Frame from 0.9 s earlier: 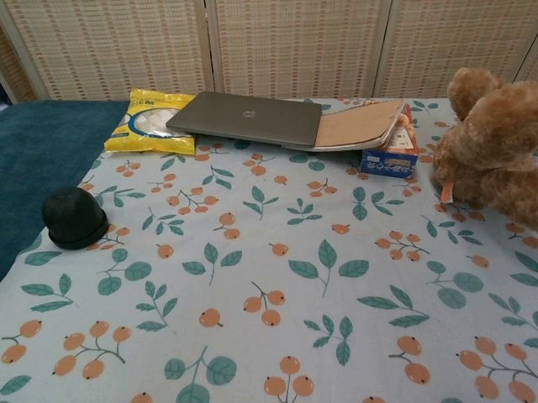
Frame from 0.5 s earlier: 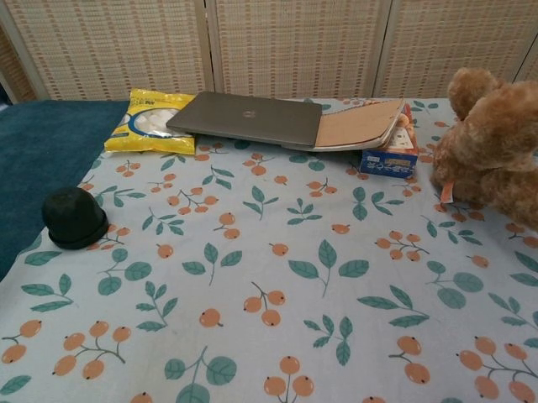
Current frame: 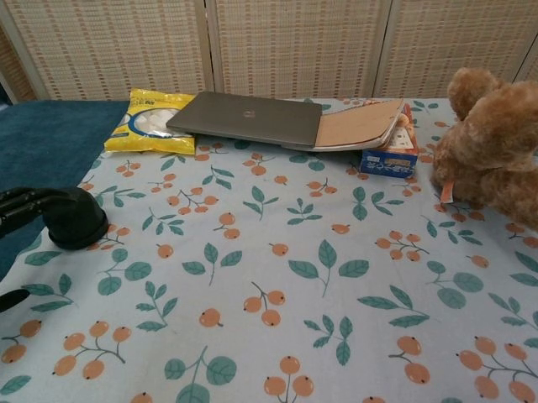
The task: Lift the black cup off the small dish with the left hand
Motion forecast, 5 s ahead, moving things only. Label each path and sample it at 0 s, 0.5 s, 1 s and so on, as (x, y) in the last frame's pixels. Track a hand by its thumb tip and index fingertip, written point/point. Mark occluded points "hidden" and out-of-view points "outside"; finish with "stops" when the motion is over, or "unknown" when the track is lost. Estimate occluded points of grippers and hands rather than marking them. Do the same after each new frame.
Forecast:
black cup: (73, 215) (73, 215) (74, 214) (74, 215) (75, 214) (74, 207) (67, 189) (68, 138) (38, 90) (50, 82) (36, 118)
small black dish: (79, 229) (79, 229) (80, 229) (79, 229) (80, 228) (81, 221) (75, 204) (85, 143) (40, 70) (62, 73) (45, 125)
left robot hand: (28, 293)/(67, 198) (49, 268)/(86, 185) (70, 257)/(103, 181) (78, 256)/(109, 189) (82, 251)/(112, 188) (83, 241)/(113, 178) (78, 222)/(102, 166) (81, 147)/(91, 109) (23, 61)/(69, 83) (45, 55)/(76, 94) (39, 129)/(73, 113)

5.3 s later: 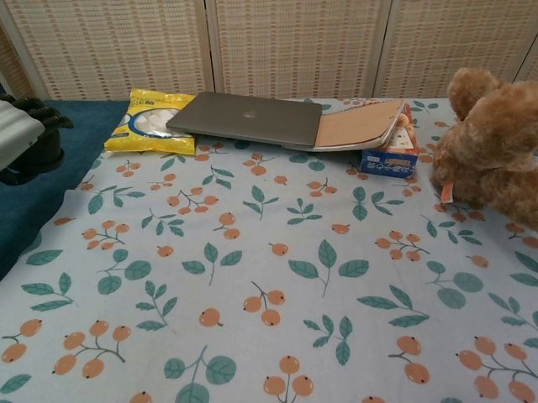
black cup: (27, 139) (116, 192) (119, 203) (121, 209) (121, 210) (121, 210) (122, 210) (123, 194) (112, 179) (68, 190) (72, 199)
small black dish: (34, 156) (123, 205) (125, 216) (126, 223) (126, 223) (126, 223) (127, 223) (130, 221) stops
left robot hand: (35, 174)/(71, 125) (127, 222)/(151, 168) (130, 234)/(158, 173) (127, 248)/(160, 183) (110, 228)/(150, 157) (103, 227)/(139, 167) (105, 226)/(135, 181) (105, 209)/(133, 165) (94, 195)/(121, 150) (49, 203)/(78, 159) (48, 207)/(83, 152)

